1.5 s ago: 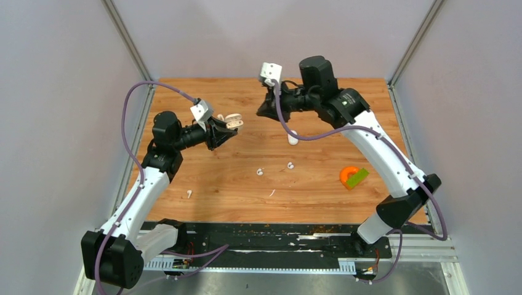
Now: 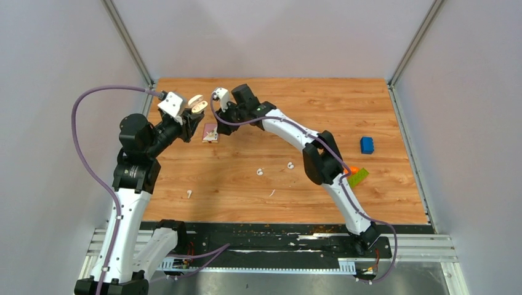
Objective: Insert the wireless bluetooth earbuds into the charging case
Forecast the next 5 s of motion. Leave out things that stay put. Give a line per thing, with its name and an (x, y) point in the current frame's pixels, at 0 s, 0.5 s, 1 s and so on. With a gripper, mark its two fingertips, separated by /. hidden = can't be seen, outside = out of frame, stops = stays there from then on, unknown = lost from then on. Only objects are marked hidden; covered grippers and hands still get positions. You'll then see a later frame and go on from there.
white charging case: (197, 104) (197, 106) (197, 108) (198, 107) (200, 107) (201, 111) (219, 130) (242, 151) (247, 158) stops
robot's left gripper: (198, 110)/(203, 113) (198, 115)/(203, 119) (196, 116)/(201, 120) (198, 115)/(202, 118) (201, 114)/(205, 117) (197, 113)/(202, 116) (222, 141)/(225, 144) (243, 156)/(245, 156) (248, 165)/(251, 163) (227, 149)/(242, 149) (188, 102)/(204, 105)
robot's right gripper: (219, 130)/(224, 124) (207, 131)/(213, 124) (207, 137)/(211, 132) (210, 133)/(212, 131) (229, 139)/(231, 137) (233, 126)/(236, 123) (271, 105)/(276, 102) (299, 95)/(305, 91) (303, 105)/(309, 101) (307, 104)/(314, 101) (313, 106)/(320, 103)

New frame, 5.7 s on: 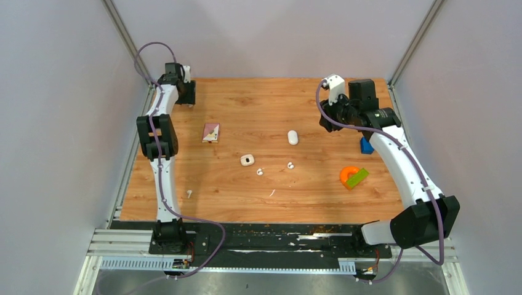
white earbud 1: (190, 105) (190, 105) (193, 109) (214, 127) (237, 147) (292, 186) stops
robot's left gripper: (183, 103)/(194, 103) (188, 104)/(195, 104) (192, 107)/(195, 106) (200, 115)/(201, 115) (236, 139)/(236, 139) (269, 164)/(272, 166) (221, 126)/(233, 129) (187, 141)/(205, 135) (191, 138)/(206, 132) (195, 139)/(207, 133) (190, 146)/(203, 140)
robot's right gripper: (321, 123)/(327, 119) (321, 125)/(327, 121) (321, 125)/(327, 121) (322, 122)/(328, 118) (326, 127)/(333, 123) (330, 127)/(337, 124) (303, 150)/(306, 144) (255, 162)/(252, 150) (251, 164)/(247, 152) (250, 165)/(247, 155) (248, 168)/(244, 158)

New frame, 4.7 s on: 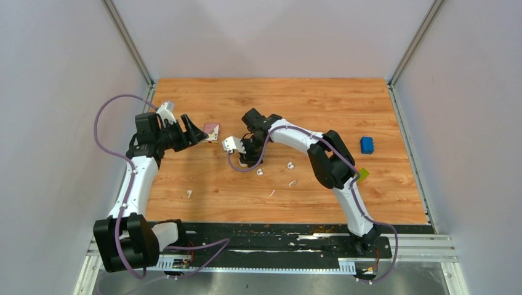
white earbud 2: (189, 193) (189, 193) (189, 193) (190, 194) (203, 192) (234, 187) (264, 182) (279, 180) stops
robot's left gripper: (194, 141)/(207, 135) (179, 143)/(194, 143) (183, 183)/(190, 190) (189, 189)/(193, 195) (189, 192)/(191, 194) (207, 180)/(208, 182) (265, 180)/(266, 182) (283, 155)/(287, 165) (210, 118)/(228, 123) (186, 143)/(205, 140) (188, 143)/(204, 139)
robot's right gripper: (249, 167)/(246, 157) (251, 169)/(248, 157) (272, 136)/(273, 120) (281, 146)/(283, 131) (281, 145)/(283, 130) (289, 137)/(292, 124) (310, 118)/(318, 106) (313, 125)/(321, 113) (273, 149)/(276, 139) (244, 169)/(244, 154) (245, 169)/(245, 157)

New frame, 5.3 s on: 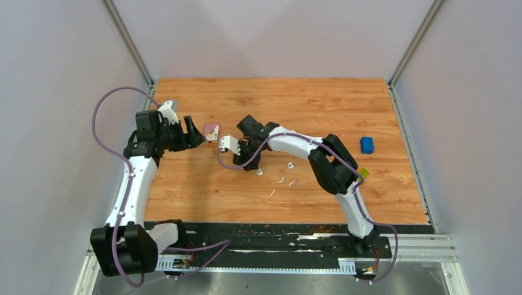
robot's left gripper: (189, 142)/(205, 138) (211, 141)/(222, 140) (235, 137)/(241, 138) (242, 131)/(244, 132) (244, 132)/(245, 132) (255, 138)/(256, 141) (266, 136)/(267, 141) (267, 136)/(268, 143) stops
robot's right gripper: (247, 169)/(247, 160) (248, 154)/(247, 142) (245, 141)/(245, 128) (243, 139)/(243, 126) (244, 138)/(244, 125) (267, 129)/(267, 117) (272, 145)/(271, 136) stops

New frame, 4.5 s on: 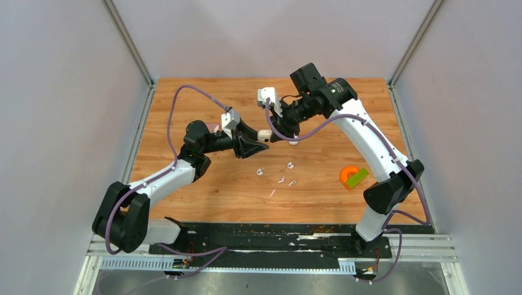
white charging case: (264, 136) (264, 137) (264, 136) (265, 135) (265, 135) (265, 136) (266, 138) (267, 136) (265, 132) (249, 119) (241, 117)
robot's left gripper: (268, 138)/(269, 146) (269, 138)/(270, 146) (269, 137)/(271, 145) (270, 137)/(271, 144) (270, 137)/(271, 142) (270, 138)/(271, 143) (270, 140)/(271, 145) (270, 140)/(271, 145) (269, 138)/(270, 143) (250, 124)/(252, 127) (244, 122)/(247, 126)
robot's right gripper: (271, 140)/(271, 135) (271, 141)/(271, 136) (271, 142)/(270, 136) (271, 141)/(271, 136) (272, 140)/(272, 134) (272, 142)/(272, 134) (273, 143)/(274, 133) (273, 133)/(275, 124) (279, 126)/(281, 117) (299, 156)/(301, 153) (293, 172)/(298, 169)

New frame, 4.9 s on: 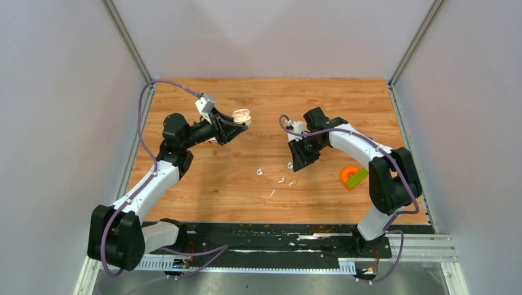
robot's right gripper: (294, 170)/(299, 167) (294, 167)/(299, 164) (294, 168)/(298, 162) (280, 174)/(286, 171) (279, 180)/(284, 178) (280, 178)/(283, 176) (281, 179)/(286, 177) (277, 178)/(284, 174) (280, 173)/(285, 171) (279, 174)/(284, 170) (279, 181)/(285, 175)

